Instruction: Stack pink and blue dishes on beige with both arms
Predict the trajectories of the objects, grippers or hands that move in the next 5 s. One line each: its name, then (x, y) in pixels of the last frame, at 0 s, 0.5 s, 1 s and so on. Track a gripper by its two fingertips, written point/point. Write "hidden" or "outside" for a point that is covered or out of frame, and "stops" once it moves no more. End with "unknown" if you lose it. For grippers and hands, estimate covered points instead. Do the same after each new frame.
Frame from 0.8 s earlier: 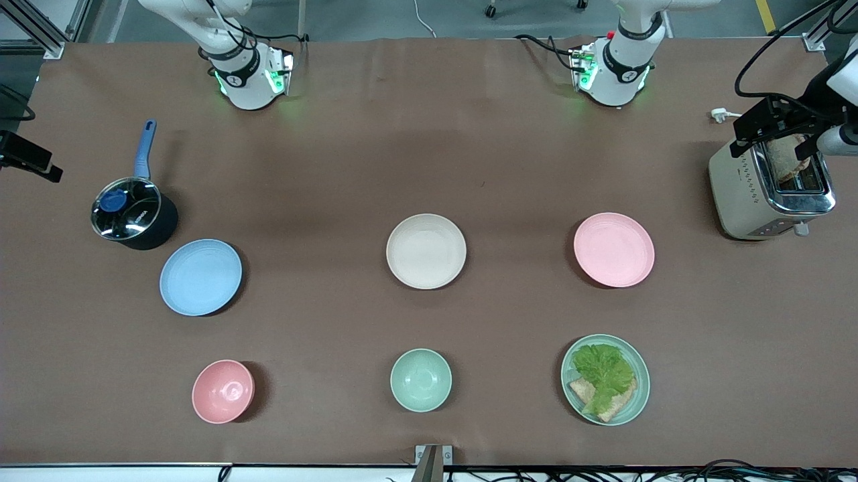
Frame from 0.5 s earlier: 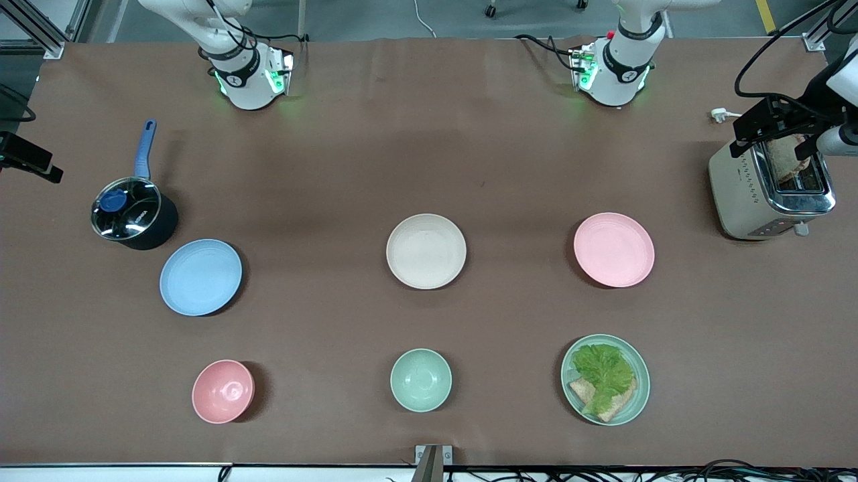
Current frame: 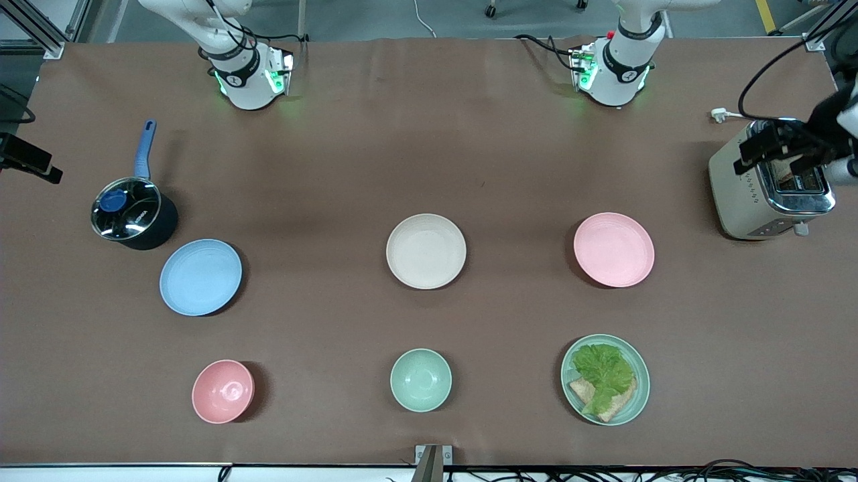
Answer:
blue plate: (201, 277) (201, 277) (201, 277) (201, 277) (204, 278) (179, 279) (176, 282) (229, 284) (281, 282) (337, 262) (389, 246)
pink plate: (614, 249) (614, 249) (614, 249) (614, 249) (613, 249) (612, 257) (549, 254) (461, 250) (430, 248) stops
robot's left gripper: (738, 169)/(790, 170) (704, 235)/(745, 238) (658, 256)/(689, 261) (640, 259)/(663, 263) (636, 257)/(651, 261) (649, 264)/(650, 265) (591, 259)/(593, 260) (497, 249)/(499, 249) (464, 241)/(466, 241) (454, 247)/(474, 245) (537, 248)/(579, 246)
robot's right gripper: (2, 174)/(59, 178) (59, 253)/(104, 251) (124, 271)/(153, 265) (155, 276)/(176, 273) (171, 277)/(177, 277) (143, 279)/(144, 279) (123, 277)/(124, 277) (183, 275)/(185, 276) (238, 273)/(240, 274) (292, 249)/(294, 249) (354, 238)/(356, 239)

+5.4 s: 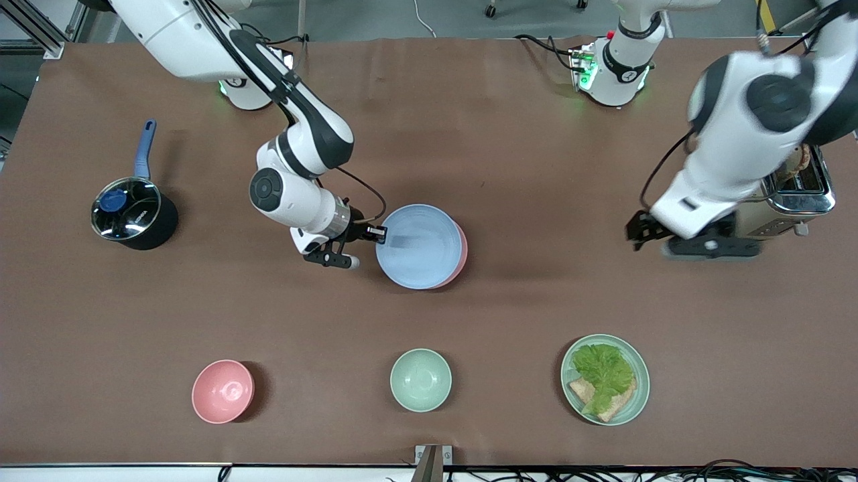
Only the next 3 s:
robot's left gripper: (637, 247)/(687, 248) (729, 206)/(790, 209) (785, 163)/(851, 165) (792, 159)/(857, 160) (792, 154)/(856, 154) stops
robot's right gripper: (381, 239)/(383, 239) (384, 238)/(386, 239) (351, 245)/(374, 249) (173, 238)/(216, 250) (33, 189)/(82, 204) outside/(30, 167) outside/(38, 171)

